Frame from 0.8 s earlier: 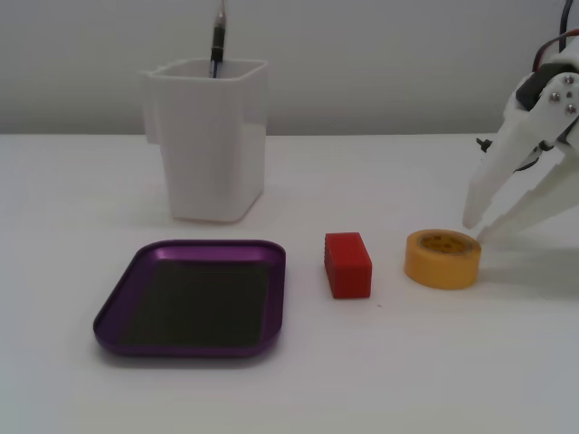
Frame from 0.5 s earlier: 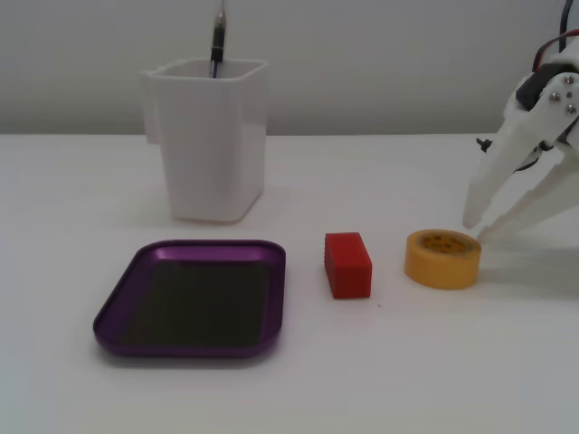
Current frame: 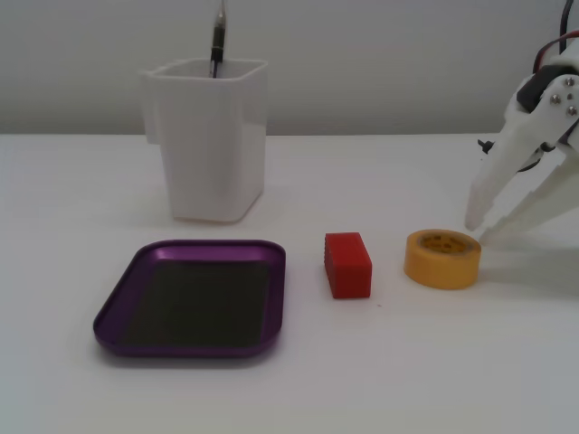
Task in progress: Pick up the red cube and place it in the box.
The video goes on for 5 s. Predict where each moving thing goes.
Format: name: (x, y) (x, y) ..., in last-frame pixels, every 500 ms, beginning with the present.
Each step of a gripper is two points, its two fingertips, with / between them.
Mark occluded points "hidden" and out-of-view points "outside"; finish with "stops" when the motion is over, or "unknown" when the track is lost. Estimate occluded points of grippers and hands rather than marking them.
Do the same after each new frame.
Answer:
red block: (347, 265) (347, 265) (347, 265) (347, 265) (346, 262) (327, 166) (251, 165) (210, 237) (209, 244) (207, 255) (206, 263)
gripper: (485, 256)/(483, 255) (454, 151)/(452, 150) (390, 189)/(353, 175) (371, 273)/(329, 268) (349, 279)/(326, 275) (324, 200)/(312, 197) (227, 155)/(214, 146) (214, 248)/(202, 243) (217, 258)/(206, 252) (223, 212)/(189, 199) outside

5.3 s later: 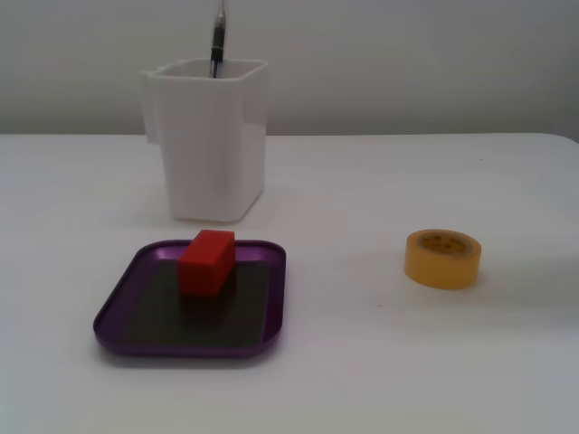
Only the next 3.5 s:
gripper: outside (496, 138)/(470, 115) (493, 248)/(469, 230) (503, 260)/(501, 259) (515, 284)/(514, 284) stops

